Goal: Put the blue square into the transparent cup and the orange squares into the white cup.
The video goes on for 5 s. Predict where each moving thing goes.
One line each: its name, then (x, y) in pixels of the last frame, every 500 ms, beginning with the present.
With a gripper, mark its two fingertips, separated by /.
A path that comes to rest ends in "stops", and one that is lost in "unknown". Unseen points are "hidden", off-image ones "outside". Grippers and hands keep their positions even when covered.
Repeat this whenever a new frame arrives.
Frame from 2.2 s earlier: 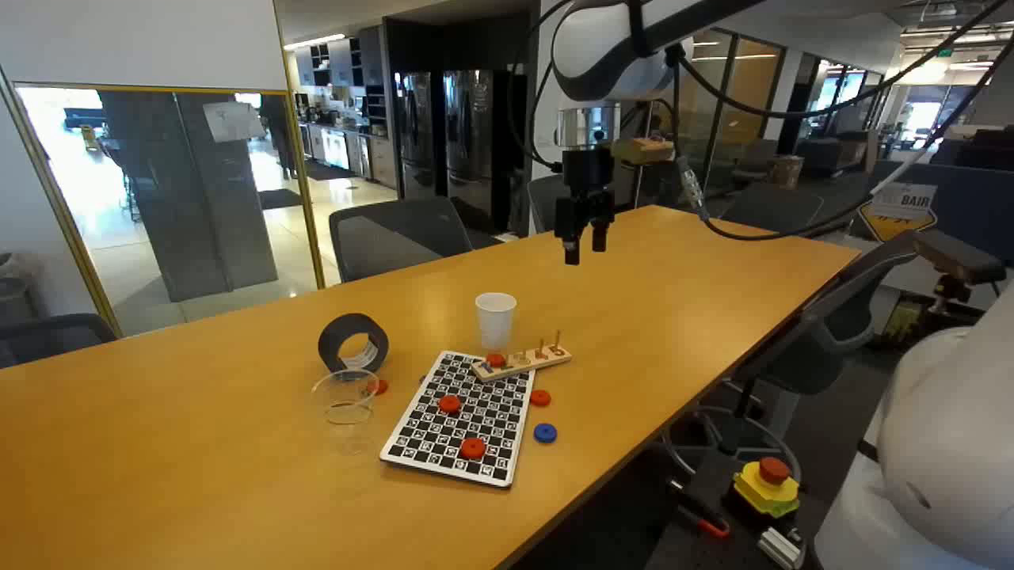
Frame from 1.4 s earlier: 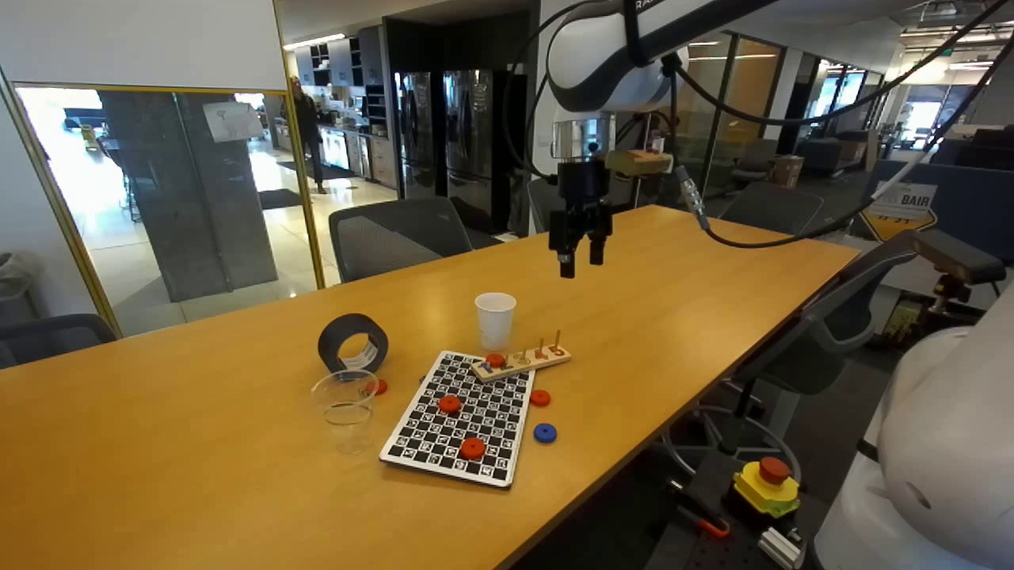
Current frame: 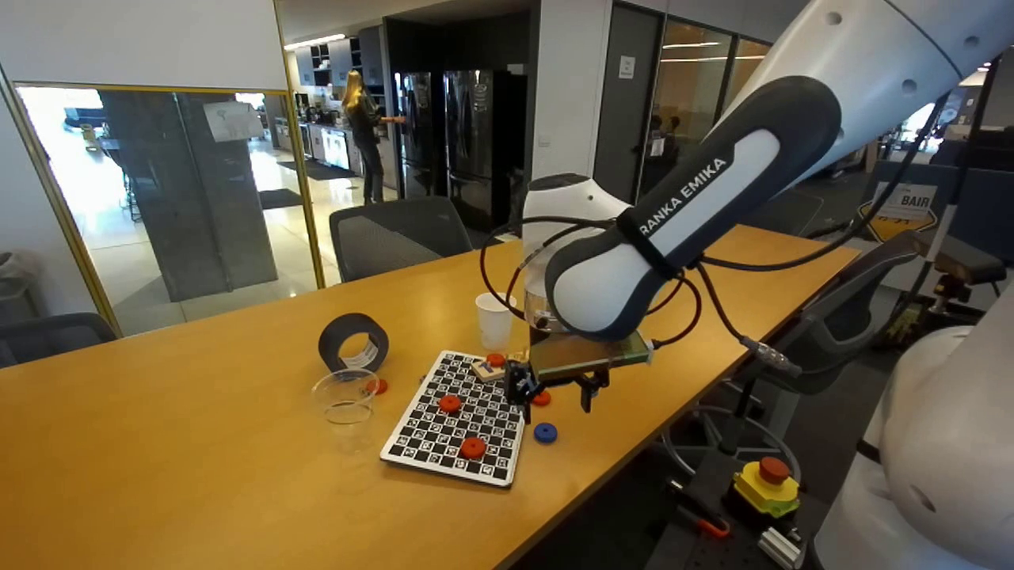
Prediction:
blue ring: (545, 432) (545, 432) (545, 432) (545, 432) (545, 432) (548, 431) (541, 411) (486, 358) (422, 335) (381, 347) (361, 364)
gripper: (582, 407)/(528, 419) (573, 403)/(523, 415) (574, 419)/(525, 426) (573, 427)/(526, 433) (576, 430)/(528, 437) (566, 432)/(537, 436) (553, 417)/(531, 420) (505, 349)/(484, 353) (427, 328)/(407, 335) (388, 341)/(369, 350) (365, 359)/(347, 369)

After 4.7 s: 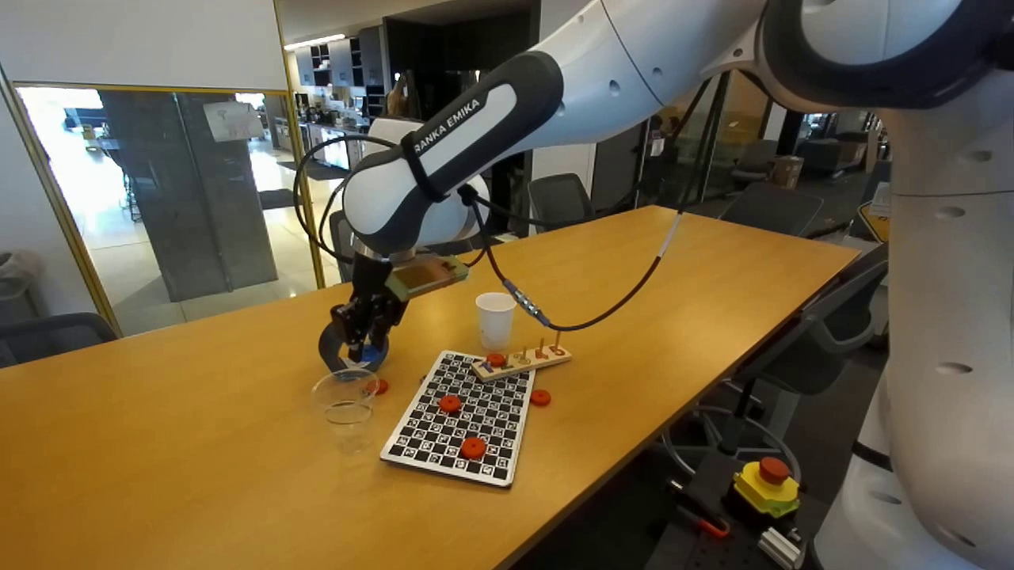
blue ring: (368, 353) (356, 373) (355, 386) (352, 433) (353, 442) stops
gripper: (375, 349)/(356, 358) (363, 368)/(345, 378) (364, 374)/(347, 386) (373, 355)/(336, 376) (392, 325)/(345, 336) (404, 352)/(356, 357) (404, 378)/(358, 379) (401, 382)/(355, 381) (402, 383)/(357, 382) (399, 385)/(362, 386) (392, 385)/(371, 386)

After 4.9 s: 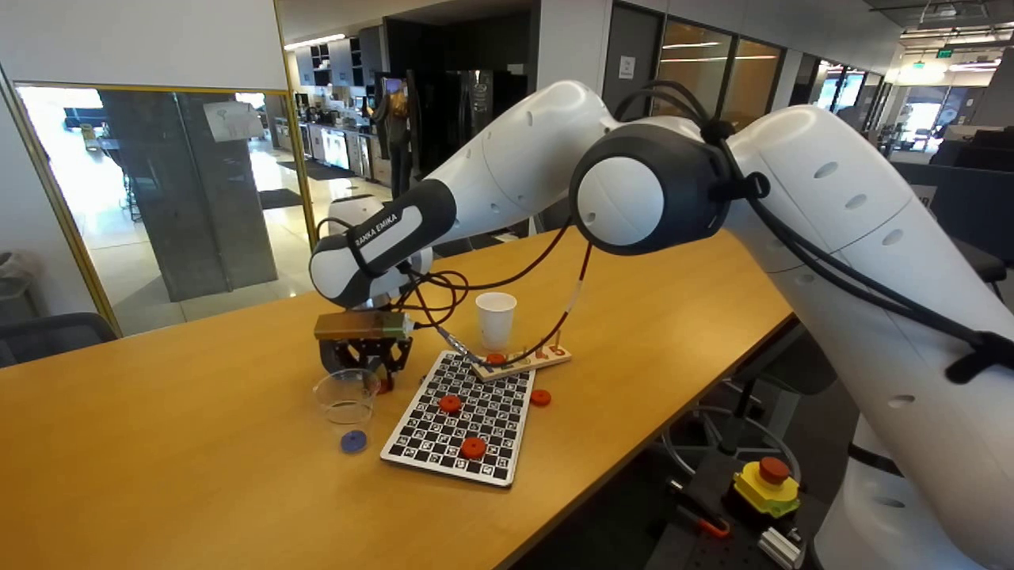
orange ring: (377, 386) (395, 346) (447, 293) (490, 295) (501, 296) (501, 296) hidden hidden hidden hidden hidden
gripper: (391, 385)/(371, 386) (407, 345)/(387, 345) (457, 295)/(439, 294) (501, 297)/(483, 295) (511, 299)/(493, 297) (511, 298)/(494, 295) (513, 299)/(491, 296) (514, 295)/(476, 287) (493, 320)/(454, 308) (490, 351)/(456, 335) (496, 359)/(465, 341)

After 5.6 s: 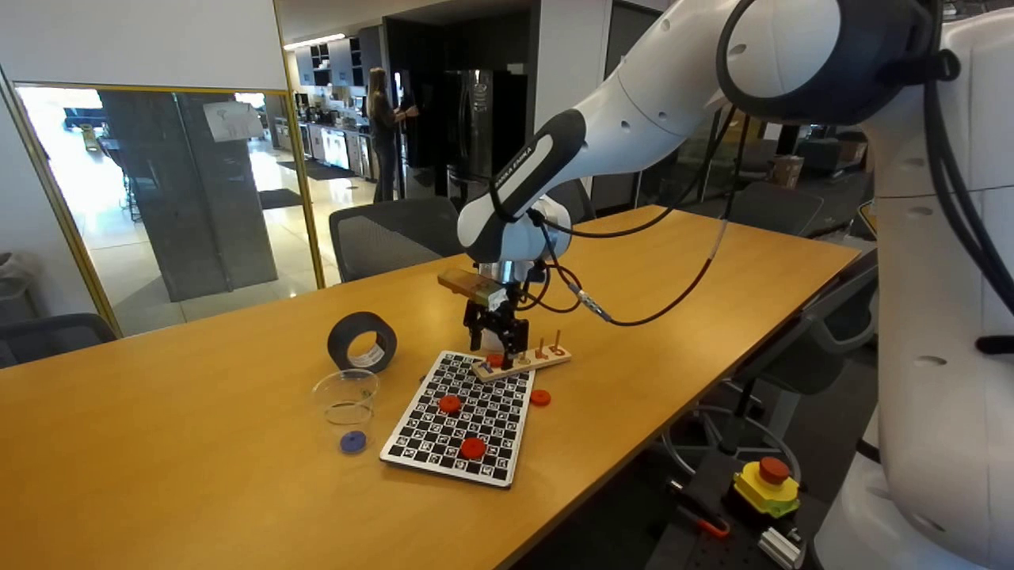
orange ring: (496, 359) (496, 359) (496, 359) (496, 359) (496, 359) (496, 359) (495, 357) (487, 344) (488, 321) (493, 294) (499, 296)
gripper: (507, 368)/(477, 351) (507, 367)/(479, 349) (505, 368)/(480, 349) (506, 367)/(483, 347) (507, 368)/(485, 348) (506, 369)/(489, 354) (501, 365)/(491, 355) (494, 355)/(484, 345) (496, 321)/(484, 312) (499, 294)/(488, 285) (508, 301)/(498, 292)

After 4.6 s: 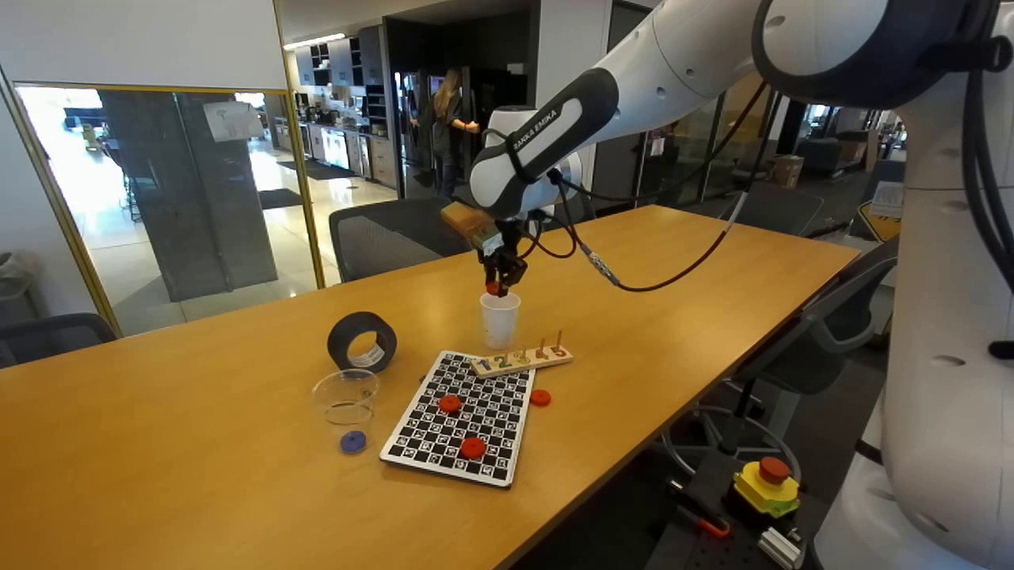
gripper: (502, 294)/(491, 285) (509, 302)/(498, 293) (515, 301)/(490, 285) (535, 309)/(493, 298) (562, 352)/(512, 351) (572, 372)/(528, 384) (561, 378)/(530, 399) (547, 369)/(525, 394) (542, 375)/(523, 399) (545, 379)/(528, 402) (546, 381)/(530, 405)

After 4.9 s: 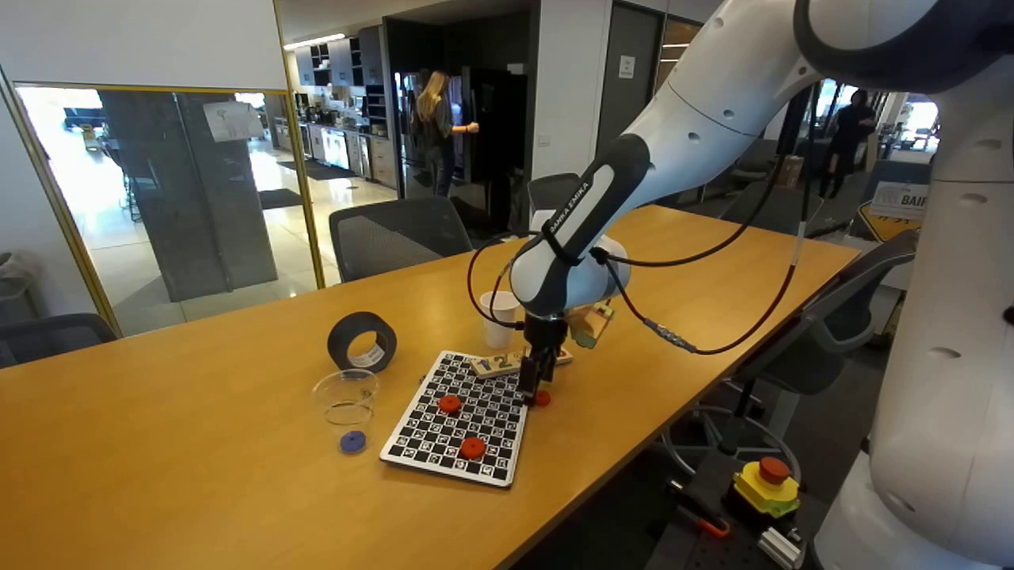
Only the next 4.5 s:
orange ring: (540, 397) (540, 397) (540, 398) (540, 398) (533, 377) (526, 356) (519, 335) (512, 319) (505, 303) (501, 293)
gripper: (546, 381)/(530, 404) (546, 382)/(532, 406) (545, 382)/(533, 406) (544, 384)/(534, 407) (541, 390)/(536, 401) (539, 379)/(534, 391) (518, 326)/(510, 336) (508, 289)/(496, 297) stops

